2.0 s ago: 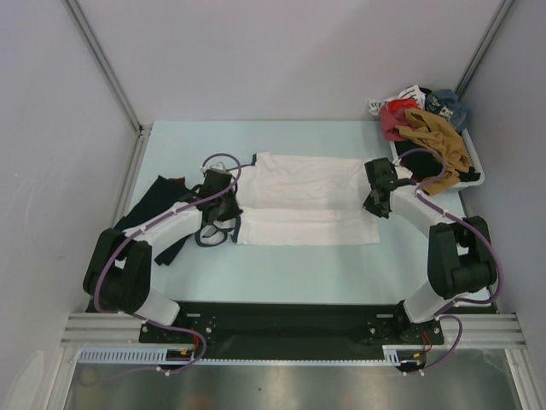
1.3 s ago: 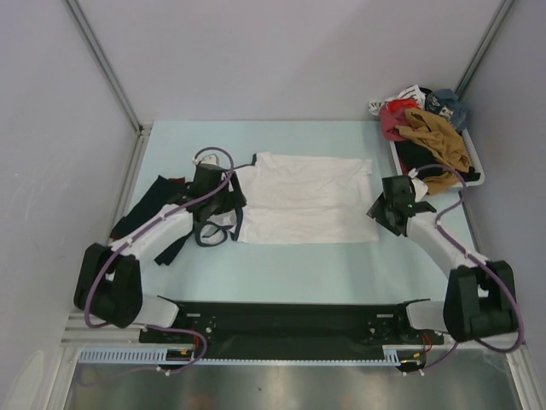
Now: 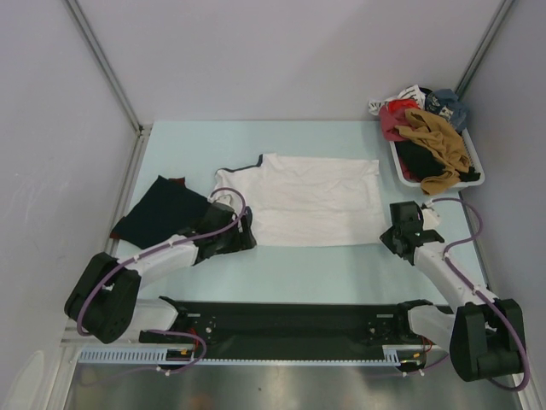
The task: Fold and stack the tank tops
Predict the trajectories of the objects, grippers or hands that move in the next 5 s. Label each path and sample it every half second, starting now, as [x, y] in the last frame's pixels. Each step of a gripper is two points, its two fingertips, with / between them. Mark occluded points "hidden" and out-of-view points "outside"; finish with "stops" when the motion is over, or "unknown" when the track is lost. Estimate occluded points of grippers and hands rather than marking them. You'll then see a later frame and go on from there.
white tank top with navy trim: [302, 202] [303, 204] [301, 213] [300, 221] [300, 225] [300, 225] [300, 225] [300, 225] [300, 225] [300, 222] [300, 220]
robot's left gripper: [234, 246]/[255, 242] [243, 240]/[251, 238] [240, 240]/[240, 240] [229, 268]/[240, 265] [224, 238]/[250, 233] [249, 174]/[269, 173] [246, 167]/[266, 168] [250, 172]/[269, 172] [260, 176]/[272, 176] [265, 169]/[265, 169] [257, 167]/[257, 167]
robot's right gripper: [388, 241]/[388, 241] [389, 249]/[389, 249] [388, 261]/[388, 261] [387, 269]/[392, 278] [380, 236]/[386, 241] [367, 175]/[379, 177] [375, 177]/[386, 178] [381, 184]/[382, 184] [380, 181]/[380, 181] [381, 177]/[381, 177] [384, 174]/[384, 174]

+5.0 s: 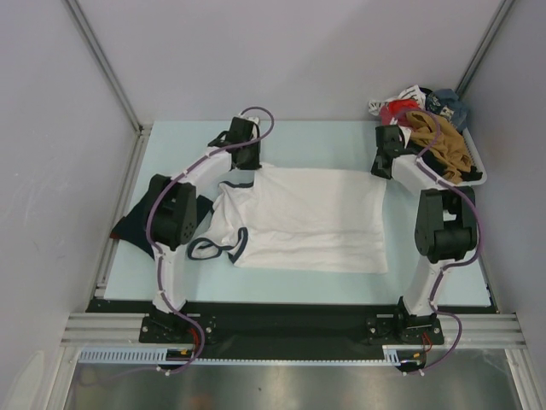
white tank top with navy trim: [300, 220] [300, 229] [301, 232] [301, 235] [301, 236] [301, 235] [302, 235] [302, 235] [303, 235] [310, 235] [319, 221]
robot's left gripper: [257, 167]/[257, 167] [257, 186]/[257, 186] [250, 207]/[250, 207] [248, 223]/[248, 223] [234, 231]/[253, 230] [231, 220]/[259, 218] [227, 268]/[253, 267] [230, 265]/[256, 262] [220, 261]/[246, 255] [235, 237]/[260, 230] [269, 183]/[292, 176]
robot's right gripper: [384, 174]/[384, 174] [384, 196]/[384, 196] [386, 212]/[386, 212] [385, 225]/[385, 225] [383, 221]/[392, 225] [373, 202]/[387, 207] [374, 207]/[378, 208] [377, 219]/[389, 223] [376, 217]/[384, 219] [400, 234]/[400, 234] [381, 246]/[385, 249]

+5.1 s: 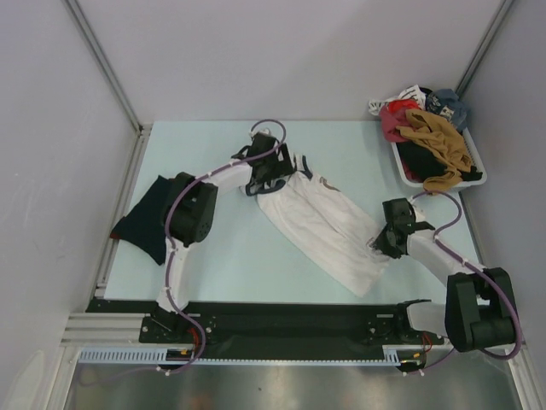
white tank top with navy trim: [320, 220] [317, 207] [317, 207] [316, 207] [315, 207] [315, 207] [315, 207] [314, 208] [309, 215] [299, 223] [295, 219]
robot's left gripper: [270, 179]/[292, 172] [266, 147]/[286, 138] [238, 153]/[261, 146] [236, 181]/[262, 176] [265, 224]/[293, 228] [295, 271]/[321, 279] [311, 278]/[335, 287] [327, 287]/[328, 287] [300, 297]/[300, 297] [266, 304]/[266, 304] [255, 292]/[255, 292]
robot's right gripper: [379, 246]/[385, 250] [371, 233]/[393, 245] [373, 226]/[386, 232] [359, 243]/[383, 259] [369, 247]/[393, 265] [386, 245]/[396, 252] [387, 249]/[388, 250] [387, 248]/[387, 248] [376, 261]/[376, 261] [350, 293]/[350, 293] [337, 272]/[337, 272]

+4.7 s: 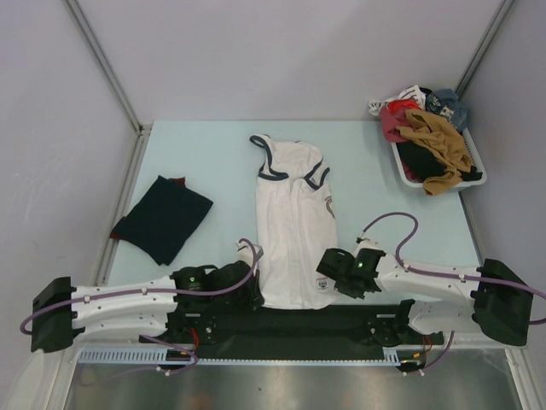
white tank top with navy trim: [295, 225] [296, 215] [296, 207] [294, 198] [293, 194] [293, 191] [293, 189] [293, 188] [293, 188] [293, 188] [292, 193]
robot's left gripper: [262, 300]/[262, 300] [255, 286]/[255, 286] [261, 248]/[261, 248] [259, 216]/[259, 216] [253, 204]/[253, 204] [254, 186]/[254, 186] [238, 180]/[262, 178] [241, 223]/[264, 221] [252, 233]/[270, 230] [258, 234]/[271, 231] [260, 240]/[260, 240]
robot's right gripper: [345, 288]/[345, 288] [337, 260]/[337, 260] [344, 225]/[344, 225] [329, 196]/[329, 196] [328, 188]/[328, 188] [330, 174]/[330, 174] [321, 173]/[344, 181] [324, 208]/[344, 214] [324, 219]/[339, 224] [324, 223]/[339, 228] [335, 237]/[335, 237]

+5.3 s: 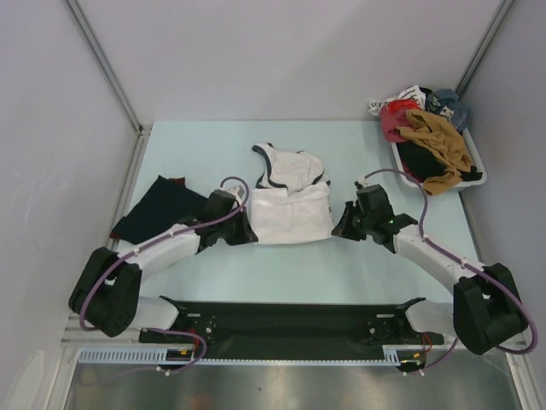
white tank top with navy trim: [291, 196] [292, 168] [289, 225] [290, 239] [290, 239] [290, 239] [292, 222] [293, 209] stops
robot's left gripper: [257, 239]/[257, 239] [254, 171]/[254, 171] [252, 268]/[252, 268] [226, 268]/[254, 268] [230, 217]/[257, 212] [253, 199]/[270, 194] [262, 161]/[262, 161] [253, 150]/[272, 140] [237, 171]/[261, 165] [228, 223]/[253, 217] [211, 242]/[234, 234]
robot's right gripper: [334, 232]/[334, 232] [337, 177]/[337, 177] [335, 258]/[335, 258] [327, 261]/[347, 262] [317, 209]/[337, 216] [307, 193]/[318, 201] [308, 169]/[309, 169] [309, 136]/[325, 144] [325, 178]/[341, 183] [338, 231]/[353, 234] [340, 234]/[356, 237]

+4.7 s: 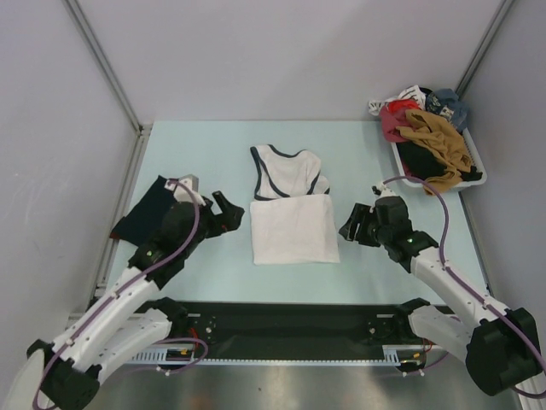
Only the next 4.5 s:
white tank top with navy trim: [293, 208] [293, 208] [293, 208] [293, 208] [293, 209] [293, 220] [292, 212] [291, 201] [291, 193] [291, 183]
robot's left gripper: [215, 217]/[241, 210] [219, 253]/[244, 247] [236, 265]/[256, 263] [249, 261]/[265, 260] [259, 261]/[259, 261] [262, 275]/[262, 275] [258, 258]/[258, 258] [253, 205]/[253, 205] [252, 177]/[252, 177] [253, 157]/[253, 157]
robot's right gripper: [340, 231]/[356, 234] [337, 239]/[352, 242] [334, 256]/[346, 259] [330, 258]/[338, 260] [333, 260]/[333, 260] [332, 269]/[332, 269] [333, 245]/[333, 245] [332, 195]/[332, 195] [324, 160]/[324, 160] [322, 147]/[322, 147]

